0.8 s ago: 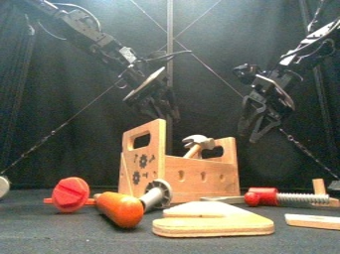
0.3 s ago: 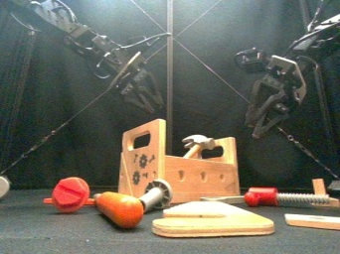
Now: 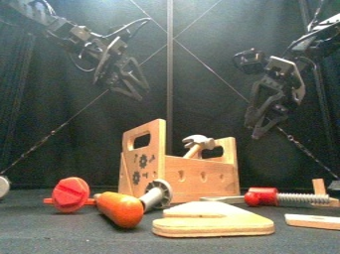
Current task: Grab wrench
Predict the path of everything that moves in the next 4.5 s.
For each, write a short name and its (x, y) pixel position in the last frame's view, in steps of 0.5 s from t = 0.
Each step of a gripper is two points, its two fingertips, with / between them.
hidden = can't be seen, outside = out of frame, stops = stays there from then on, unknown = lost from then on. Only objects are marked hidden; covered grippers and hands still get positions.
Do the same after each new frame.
grey toy wrench: (249, 200) (249, 200) (249, 200) (249, 200) (249, 200) (249, 200) (248, 200) (243, 200) (241, 194) (246, 181)
grey screw with red handle: (284, 198) (284, 198) (284, 198) (284, 198) (284, 198) (284, 198) (284, 198) (288, 199) (292, 199) (293, 199)
robot's left gripper: (138, 94)/(146, 84) (121, 87)/(125, 76) (106, 87)/(98, 71) (96, 94)/(84, 76) (95, 96)/(83, 79) (94, 97)/(83, 80) (94, 99)/(82, 81) stops
robot's right gripper: (248, 118)/(256, 130) (242, 120)/(251, 131) (238, 130)/(243, 138) (231, 159)/(235, 159) (233, 166)/(230, 161) (236, 177)/(229, 171) (230, 186)/(225, 181) (237, 192)/(232, 189) (237, 190)/(234, 187) (235, 171)/(232, 169)

